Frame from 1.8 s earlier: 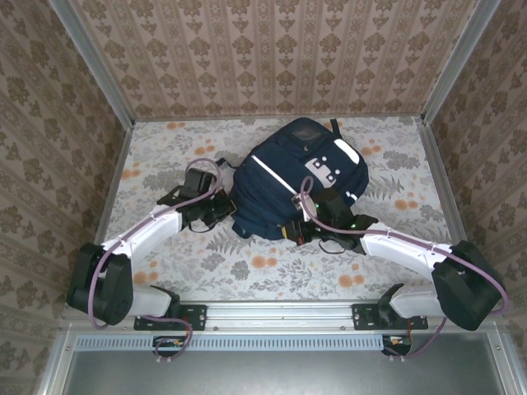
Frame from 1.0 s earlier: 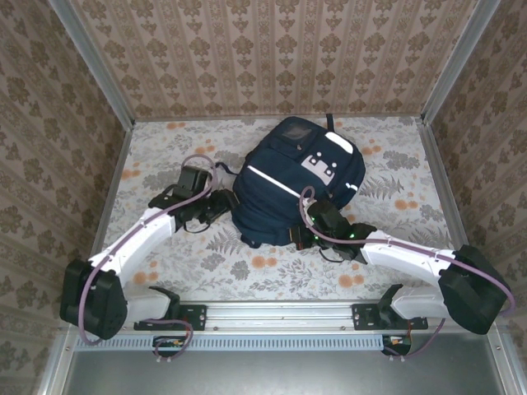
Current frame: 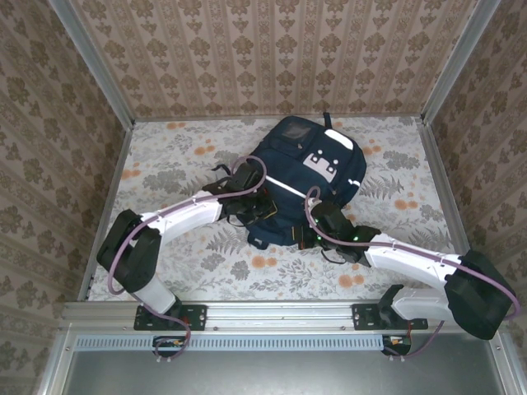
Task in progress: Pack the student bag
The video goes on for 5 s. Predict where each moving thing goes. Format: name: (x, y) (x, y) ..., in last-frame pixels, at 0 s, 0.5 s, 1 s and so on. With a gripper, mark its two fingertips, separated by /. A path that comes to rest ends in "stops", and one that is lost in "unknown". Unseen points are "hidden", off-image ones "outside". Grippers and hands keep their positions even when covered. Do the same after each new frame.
navy blue backpack: (300, 179) (302, 174) (295, 174) (294, 174) (295, 177) (292, 176) (289, 178) (286, 181) (290, 186) stops
robot's left gripper: (273, 211)/(273, 211) (271, 195)/(271, 195) (266, 193)/(266, 193) (264, 197)/(264, 196) (268, 201)/(268, 201) (261, 198)/(261, 198) (261, 201)/(261, 201) (252, 206)/(257, 204) (284, 173)/(306, 181) (310, 185)/(322, 193) (319, 199)/(326, 203)
robot's right gripper: (295, 231)/(295, 231) (301, 223)/(301, 223) (304, 216)/(305, 216) (300, 220)/(301, 220) (286, 227)/(287, 227) (302, 220)/(302, 220) (296, 220)/(297, 220) (286, 230)/(287, 230) (315, 239)/(316, 239) (327, 235)/(327, 235) (329, 234)/(330, 234)

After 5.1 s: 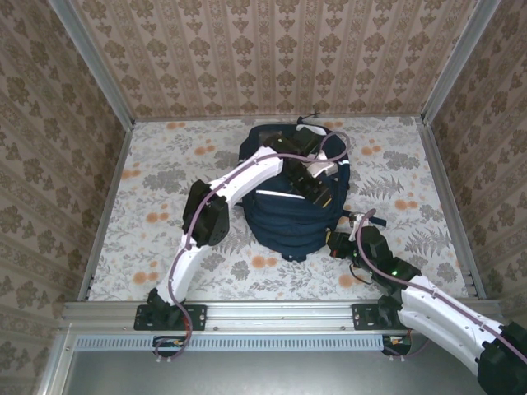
navy blue backpack: (294, 188) (294, 188) (291, 185) (285, 181) (280, 179) (279, 181) (280, 184) (280, 185) stops
robot's left gripper: (317, 200)/(326, 205) (318, 202)/(318, 202) (308, 176)/(308, 176) (300, 177)/(300, 177) (290, 171)/(290, 171) (281, 188)/(290, 196) (296, 240)/(306, 252) (299, 242)/(305, 250) (284, 241)/(284, 241) (261, 225)/(272, 237) (292, 214)/(303, 227)
robot's right gripper: (329, 234)/(329, 234) (329, 234)/(329, 234) (327, 229)/(327, 229) (330, 214)/(330, 214) (334, 203)/(335, 203) (325, 212)/(326, 211) (326, 216)/(327, 216) stops

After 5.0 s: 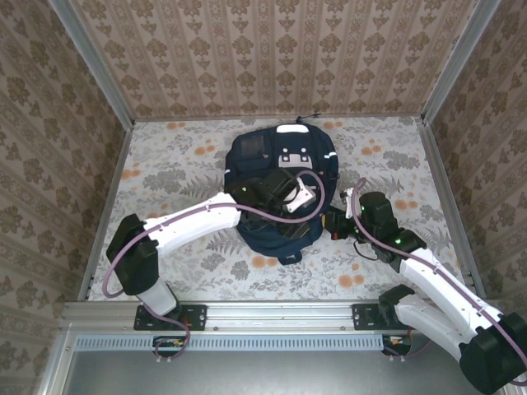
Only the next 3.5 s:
navy blue backpack: (282, 188) (281, 188) (278, 188) (275, 192) (276, 195) stops
robot's left gripper: (291, 215)/(302, 228) (305, 219)/(305, 219) (289, 217)/(289, 217) (277, 223)/(277, 223) (270, 203)/(291, 222) (160, 203)/(190, 202) (157, 202)/(185, 199) (159, 184)/(187, 183)
robot's right gripper: (323, 218)/(324, 218) (324, 216)/(325, 216) (324, 210)/(324, 210) (325, 196)/(338, 196) (341, 173)/(373, 174) (349, 190)/(379, 190) (354, 191)/(383, 192) (354, 181)/(382, 182)

